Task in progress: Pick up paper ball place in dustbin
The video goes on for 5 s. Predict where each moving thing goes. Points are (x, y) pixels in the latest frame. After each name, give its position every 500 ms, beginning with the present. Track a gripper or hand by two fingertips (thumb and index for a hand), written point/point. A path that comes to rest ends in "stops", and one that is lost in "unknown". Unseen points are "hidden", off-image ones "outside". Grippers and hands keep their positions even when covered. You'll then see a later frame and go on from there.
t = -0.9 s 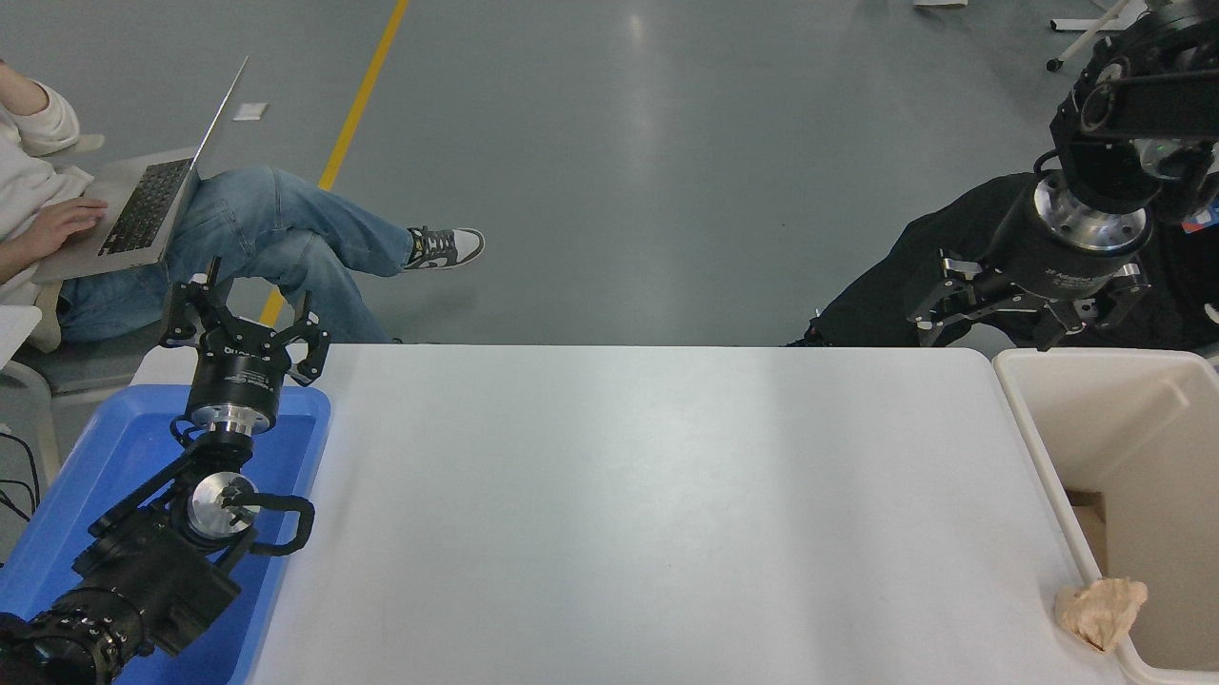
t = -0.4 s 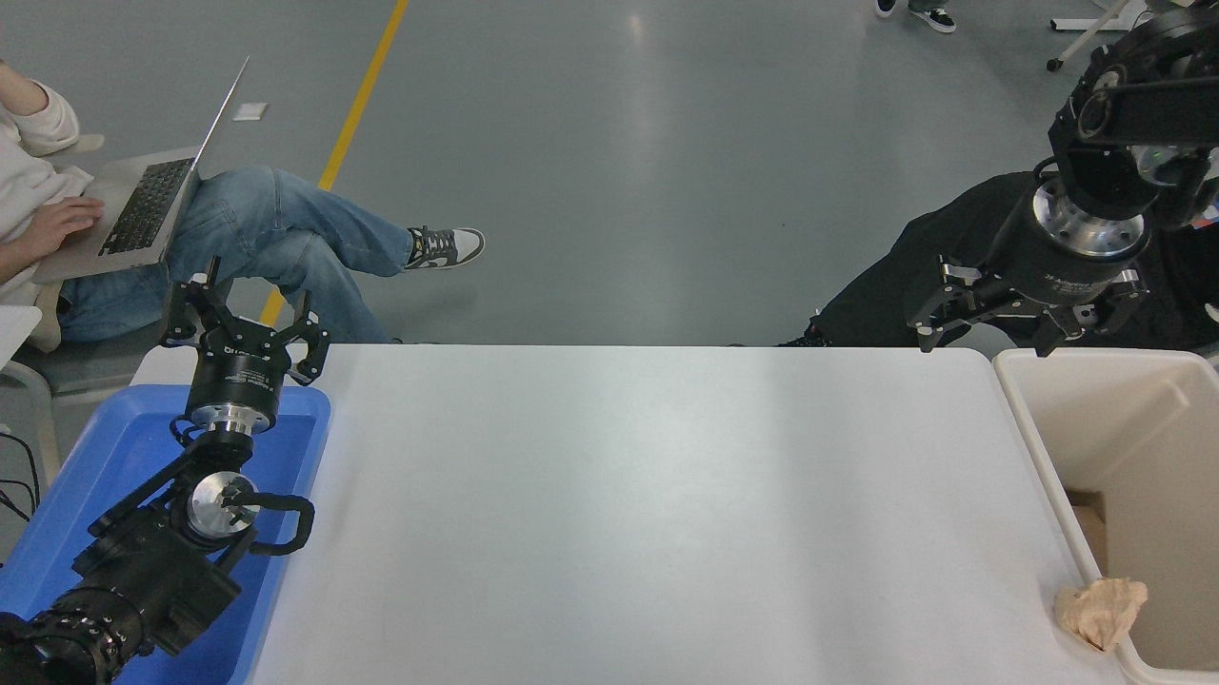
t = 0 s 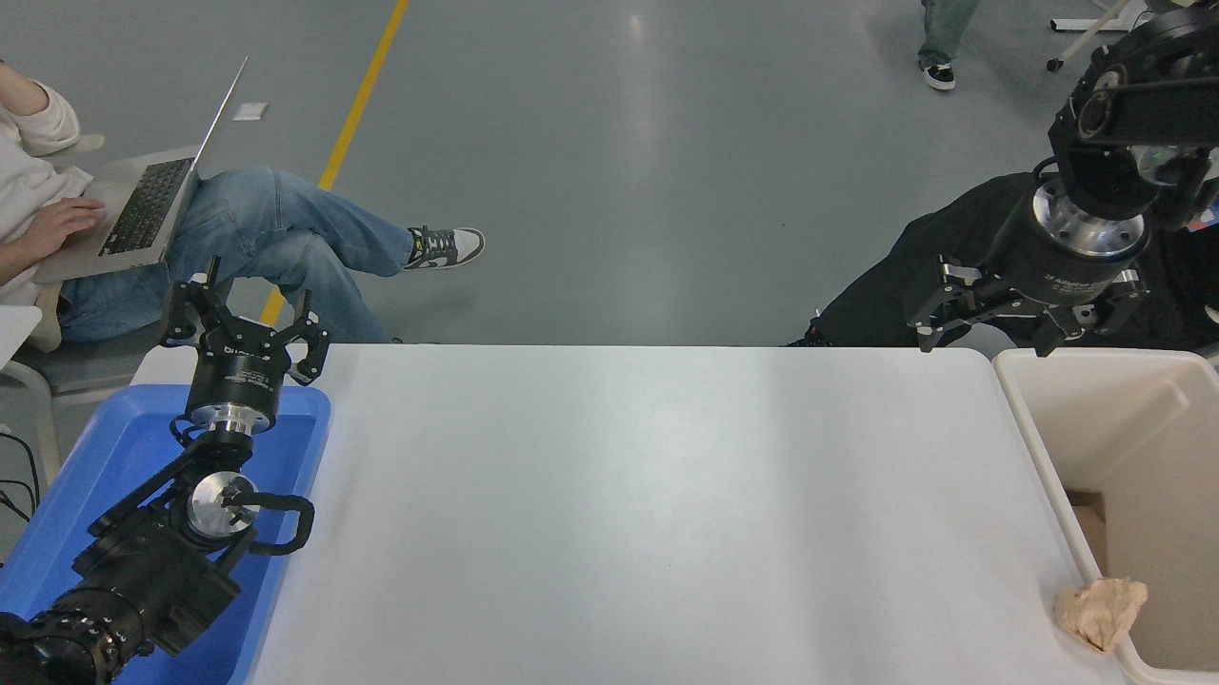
crumpled brown paper ball: (1101, 613) (1101, 613) (1101, 613) (1101, 613) (1101, 613) (1101, 613) (1101, 613) (1101, 613) (1094, 617) (1086, 609) (1110, 546)
robot's right gripper: (929, 338)/(1036, 342) (941, 344)/(1048, 349) (943, 371)/(1049, 384) (1086, 436)/(1192, 473) (1110, 552)/(1213, 596) (1082, 558)/(1177, 605) (1060, 572)/(1150, 619) (1062, 578)/(1150, 623) (1096, 615)/(1096, 615) (1084, 604)/(1084, 604) (1110, 546)/(1110, 546)

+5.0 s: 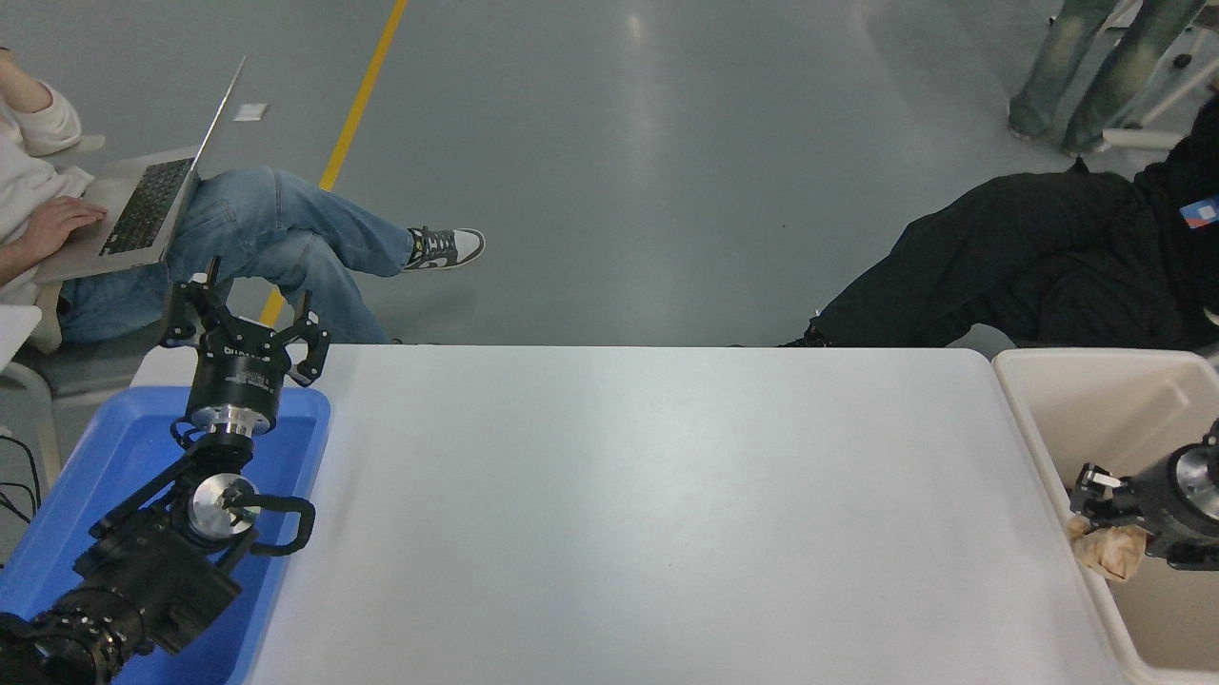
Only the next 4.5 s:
crumpled brown paper ball: (1110, 544) (1088, 430) (1117, 286) (1190, 304) hidden hidden hidden hidden hidden hidden
human hand, white sleeve on the left: (82, 200)/(109, 211) (80, 198)/(105, 213) (76, 196)/(99, 209) (77, 194)/(99, 206) (80, 193)/(103, 203) (84, 196)/(110, 209) (75, 194)/(96, 207) (64, 196)/(80, 215) (69, 196)/(88, 212) (72, 196)/(93, 211)
middle human hand, black sleeve: outside outside outside outside outside (1022, 180)/(997, 174) (975, 224)/(938, 218) (921, 272)/(889, 264) (926, 279)/(894, 273) (929, 284)/(897, 278)
human hand, black sleeve on the right: outside outside outside outside outside (1071, 175)/(1041, 182) (1052, 261)/(1012, 270) (1038, 306)/(1002, 331) (1067, 426)/(1051, 456) (1086, 500)/(1082, 533)
robot's right gripper: (1109, 544)/(1109, 544) (1076, 400)/(1076, 400) (1087, 261)/(1087, 261) outside outside outside outside outside (1196, 431)/outside (1076, 419)/(1165, 462)

